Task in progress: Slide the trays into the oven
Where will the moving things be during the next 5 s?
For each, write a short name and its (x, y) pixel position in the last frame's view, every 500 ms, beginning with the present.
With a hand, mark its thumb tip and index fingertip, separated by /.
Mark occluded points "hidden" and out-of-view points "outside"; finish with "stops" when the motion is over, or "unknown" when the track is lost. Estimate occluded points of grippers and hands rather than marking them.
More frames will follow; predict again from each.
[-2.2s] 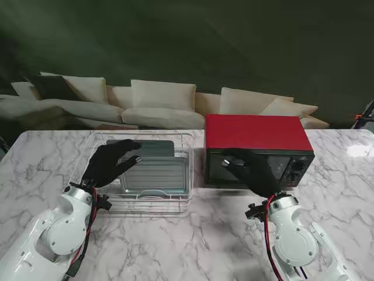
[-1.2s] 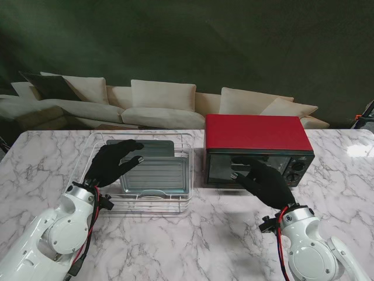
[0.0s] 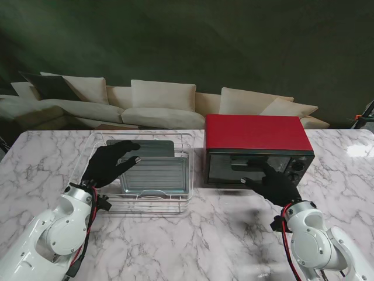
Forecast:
glass oven door: (247, 170) (248, 172) (248, 187) (245, 208) stops
left hand: (140, 159)/(140, 146) (139, 159)/(139, 146) (138, 159)/(138, 146) (136, 158)/(136, 146) (135, 158)/(135, 146) (136, 160)/(137, 147) (145, 168)/(146, 150) (145, 163)/(147, 143) (146, 162)/(149, 143) (148, 170)/(151, 152) (148, 175)/(154, 161)
right hand: (241, 180)/(248, 163) (243, 185)/(249, 167) (245, 206)/(249, 190) (245, 214)/(249, 210) (243, 189)/(243, 184) (238, 162)/(237, 153) (238, 163)/(237, 154) (240, 162)/(239, 154) (242, 162)/(241, 154) stops

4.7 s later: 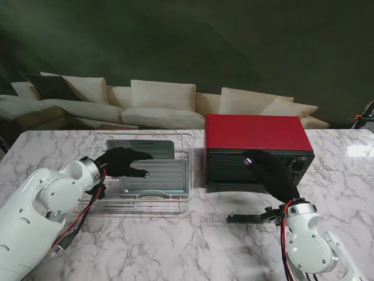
ridged metal baking tray: (154, 177) (153, 179) (151, 179) (149, 175) (158, 170) (176, 164) (195, 165) (208, 171) (210, 174) (212, 176) (218, 177)
left hand: (148, 174)/(153, 157) (148, 175)/(156, 163) (149, 173)/(154, 166) (147, 166)/(150, 161) (155, 159)/(157, 154) (169, 154)/(172, 147) (187, 154)/(189, 146) (202, 158)/(204, 151) (207, 162)/(208, 152) (211, 164)/(212, 148) (224, 159)/(231, 143)
right hand: (245, 161)/(242, 153) (245, 161)/(243, 153) (245, 161)/(242, 154) (245, 162)/(243, 154) (240, 170)/(238, 158) (230, 183)/(230, 166) (223, 189)/(226, 172) (221, 187)/(226, 175) (223, 184)/(225, 179) (225, 186)/(228, 182) (231, 187)/(235, 184)

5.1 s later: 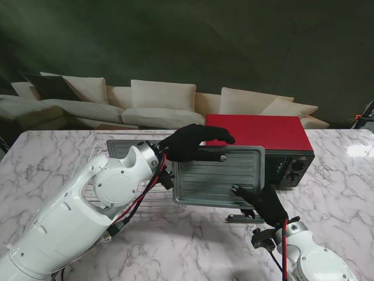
ridged metal baking tray: (219, 177) (241, 177) (257, 187) (258, 195) (251, 199) (245, 200) (245, 194) (246, 193) (248, 193) (249, 191) (246, 186)
left hand: (226, 157)/(234, 142) (191, 136)/(198, 121) (160, 152)/(165, 138) (159, 157)/(164, 143) (160, 159)/(164, 146) stops
right hand: (232, 187)/(236, 184) (255, 188)/(260, 187) (271, 197)/(275, 198) (272, 205)/(277, 208) (266, 208)/(270, 212) (259, 208)/(264, 212) (259, 202)/(263, 207) (259, 198)/(264, 203) (262, 198)/(266, 203) (263, 196)/(266, 201) (261, 191)/(264, 197)

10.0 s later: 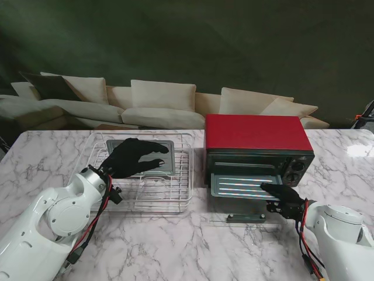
ridged metal baking tray: (246, 181) (245, 177) (244, 174) (244, 173) (244, 173) (244, 173) (245, 175) stops
right hand: (261, 186)/(264, 191) (260, 181)/(262, 186) (260, 178)/(261, 184) (263, 175)/(258, 183) (271, 173)/(253, 183) (276, 170)/(253, 186) (281, 174)/(262, 188) (289, 180)/(275, 187) (298, 187)/(286, 193) (298, 188)/(286, 190) (249, 203)/(251, 197)

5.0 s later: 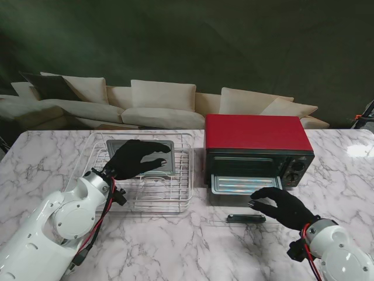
ridged metal baking tray: (245, 177) (245, 177) (245, 176) (244, 170) (243, 165) (243, 160) stops
left hand: (166, 162)/(170, 150) (162, 162)/(166, 150) (162, 162)/(166, 151) (162, 163)/(166, 151) (162, 164)/(166, 152) (162, 164)/(166, 153) (161, 164)/(165, 152) (160, 163)/(164, 151) (157, 155)/(160, 143) (151, 141)/(154, 129) (148, 138)/(150, 119)
right hand: (249, 203)/(251, 197) (226, 214)/(230, 206) (225, 216)/(230, 204) (225, 205)/(230, 194) (227, 195)/(232, 183) (228, 187)/(234, 175) (229, 187)/(233, 176) (228, 192)/(231, 183) (225, 191)/(228, 182) (220, 184)/(223, 175) (220, 180)/(223, 172)

